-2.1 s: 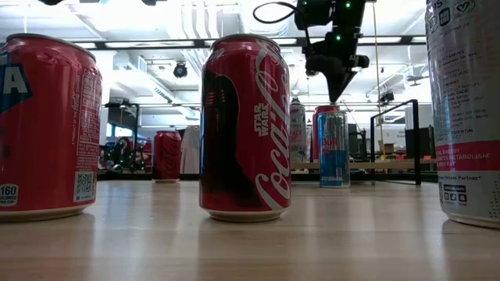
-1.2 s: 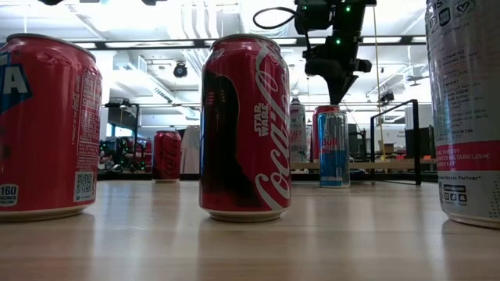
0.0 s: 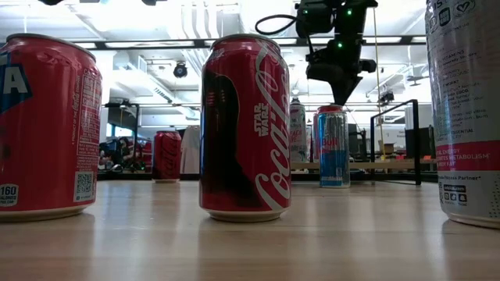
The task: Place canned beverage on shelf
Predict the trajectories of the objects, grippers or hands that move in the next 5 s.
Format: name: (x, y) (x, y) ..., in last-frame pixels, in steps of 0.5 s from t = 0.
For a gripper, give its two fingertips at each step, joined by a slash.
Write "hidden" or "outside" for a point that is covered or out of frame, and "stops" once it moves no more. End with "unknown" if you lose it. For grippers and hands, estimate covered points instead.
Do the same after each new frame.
red Fanta can: (331, 133) (331, 133) (333, 133) (334, 133) (339, 133) (341, 133) (341, 133) (341, 133) (344, 133) stops
robot's right gripper: (341, 107)/(341, 107) (332, 103)/(332, 103) (338, 108)/(338, 108) (343, 109)/(343, 109) (350, 108)/(350, 108) (349, 106)/(349, 106) (345, 104)/(345, 104) (348, 107)/(348, 107) (354, 107)/(354, 107) (350, 101)/(350, 101) (346, 104)/(346, 104)

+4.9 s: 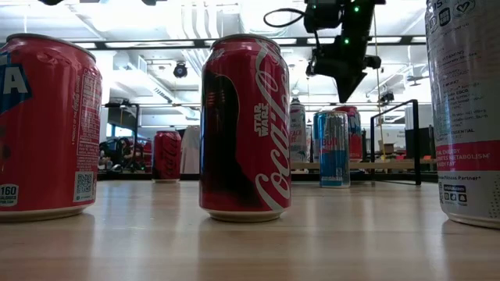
red Fanta can: (346, 133) (346, 133) (347, 133) (348, 134) (350, 134) (350, 134) (350, 134) (351, 135) (351, 135) (355, 135) (359, 135)
robot's right gripper: (344, 102)/(344, 102) (347, 106)/(347, 106) (350, 111)/(350, 111) (359, 110)/(359, 110) (354, 104)/(354, 104) (351, 105)/(351, 105) (356, 108)/(356, 108) (359, 109)/(359, 109) (349, 107)/(349, 107) (362, 109)/(362, 109) (367, 108)/(367, 108)

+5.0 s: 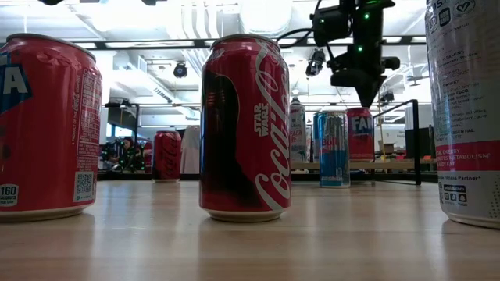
robot's right gripper: (367, 108)/(367, 108) (368, 108)/(368, 108) (368, 104)/(368, 104) (344, 102)/(344, 102) (350, 109)/(350, 109) (355, 111)/(355, 111) (357, 111)/(357, 111) (355, 102)/(355, 102) (366, 88)/(366, 88) (376, 110)/(376, 110) (373, 112)/(373, 112)

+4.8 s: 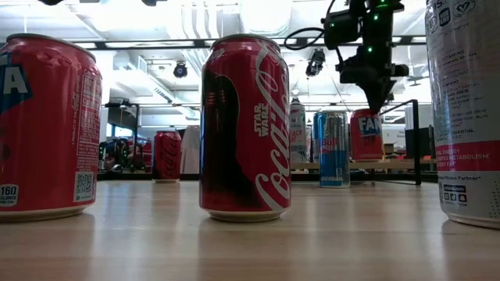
red Fanta can: (366, 135) (364, 136) (361, 137) (358, 137) stops
robot's right gripper: (376, 112)/(376, 112) (372, 113)/(372, 113) (365, 119)/(365, 119) (359, 119)/(359, 119) (357, 119)/(357, 119) (361, 106)/(361, 106) (364, 114)/(364, 114) (362, 115)/(362, 115) (366, 112)/(366, 112) (362, 121)/(362, 121) (358, 120)/(358, 120)

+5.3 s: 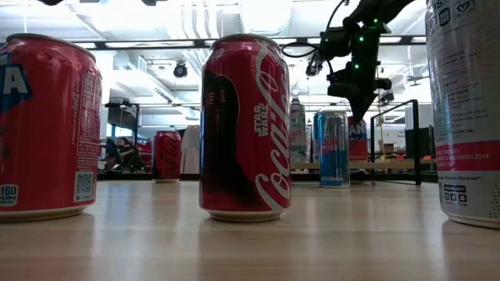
robot's left gripper: outside outside outside outside outside outside outside outside outside outside (253, 8)/outside
robot's right gripper: (358, 120)/(358, 120) (357, 120)/(357, 120) (357, 120)/(357, 120) (355, 120)/(355, 120) (353, 93)/(353, 93) (345, 54)/(345, 54) (345, 26)/(345, 26) (355, 11)/(355, 11) outside outside outside

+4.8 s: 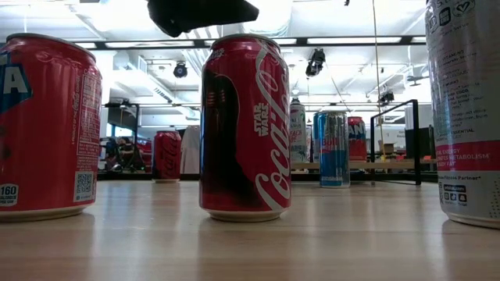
red Star Wars Coca-Cola can: (245, 129) (245, 129) (245, 129) (245, 129) (246, 129) (246, 129) (246, 129) (257, 60) (264, 11) (260, 36) (259, 46)
robot's left gripper: (252, 11)/outside outside (250, 26)/outside (253, 56)/(254, 23) (258, 72)/(260, 42) (260, 87)/(262, 64) (261, 85)/(262, 67) (270, 14)/outside outside (257, 17)/outside (256, 30)/(262, 15)
robot's right gripper: outside outside outside outside outside outside outside outside outside outside (327, 15)/(327, 15)

